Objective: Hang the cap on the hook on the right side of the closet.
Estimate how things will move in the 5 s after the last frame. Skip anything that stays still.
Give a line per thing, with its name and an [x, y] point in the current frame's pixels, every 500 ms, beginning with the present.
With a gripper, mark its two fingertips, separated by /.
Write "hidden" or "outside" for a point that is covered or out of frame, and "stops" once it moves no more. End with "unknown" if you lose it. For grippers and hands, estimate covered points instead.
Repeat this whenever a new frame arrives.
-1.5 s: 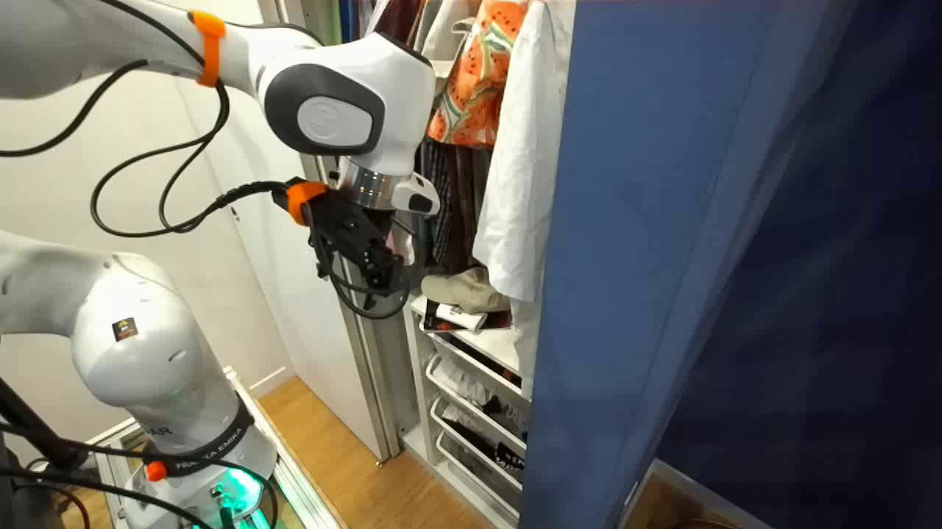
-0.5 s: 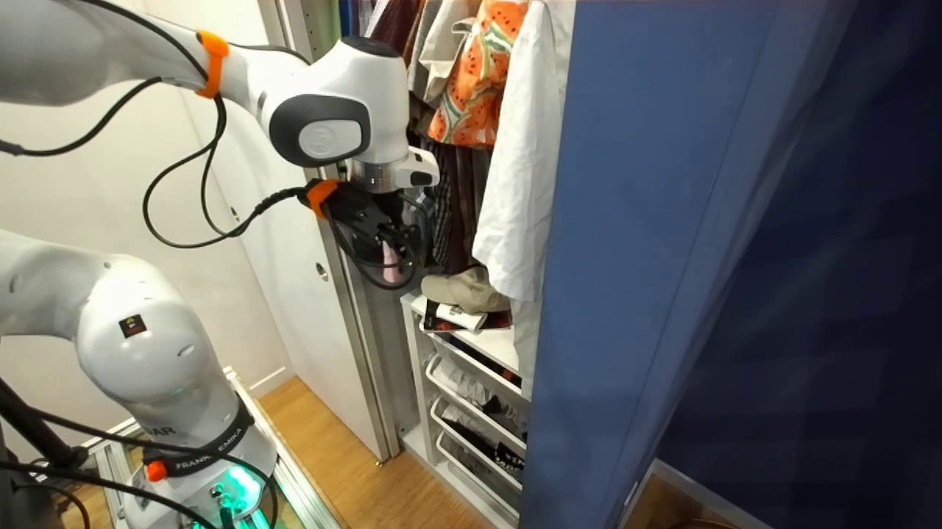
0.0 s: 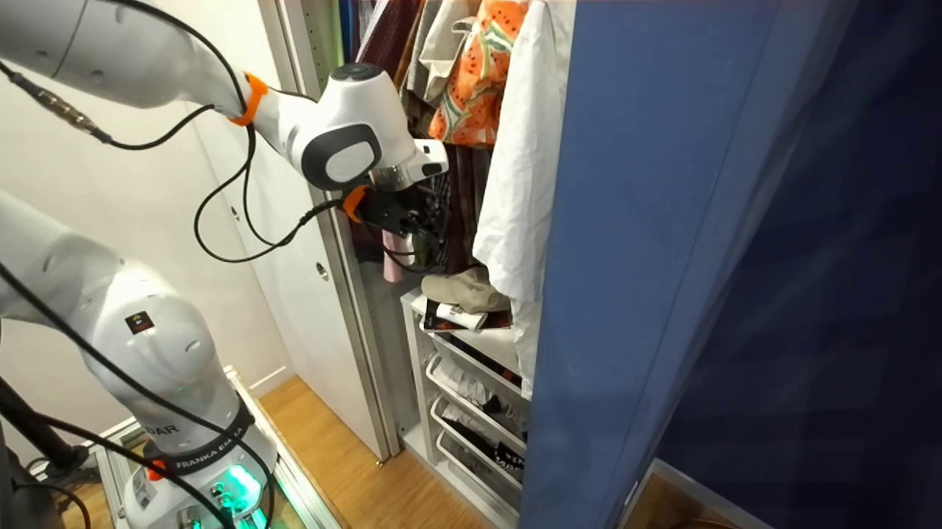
beige baseball cap: [468, 289] [468, 289] [468, 289] [468, 289] [468, 289] [468, 289] [472, 289] [470, 277] [458, 260] [457, 232] [448, 203]
gripper: [442, 247]/[409, 234] [458, 244]/[428, 231] [479, 265]/[452, 254] [514, 277]/[485, 268] [511, 285]/[485, 276] [506, 289]/[495, 285] [505, 279]/[502, 278] [489, 247]/[486, 247] [454, 220]/[451, 219] [463, 189]/[459, 189] [457, 167]/[453, 167]

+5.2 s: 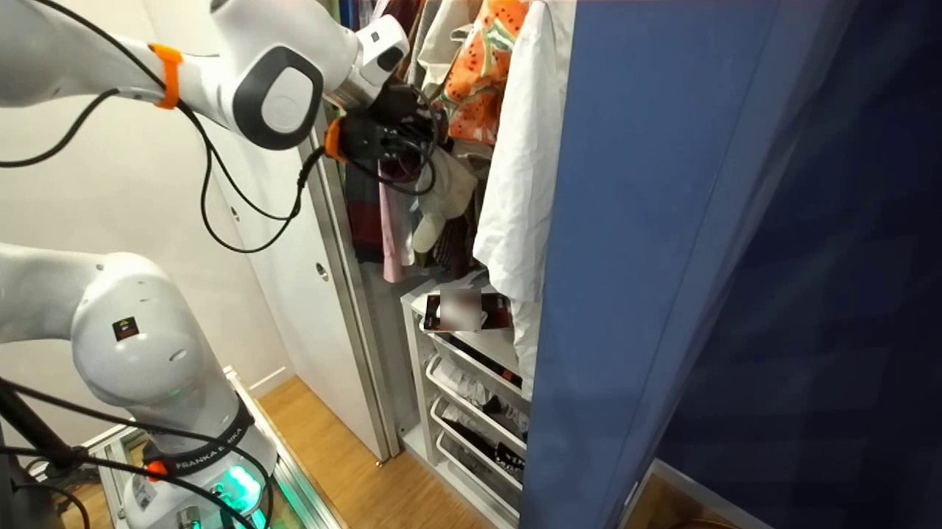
beige baseball cap: [445, 193] [417, 124] [410, 69] [404, 15] hidden hidden hidden hidden hidden hidden hidden
gripper: [451, 147]/[447, 147] [419, 65]/[415, 66] [424, 57]/[420, 58] outside outside outside outside outside outside outside outside

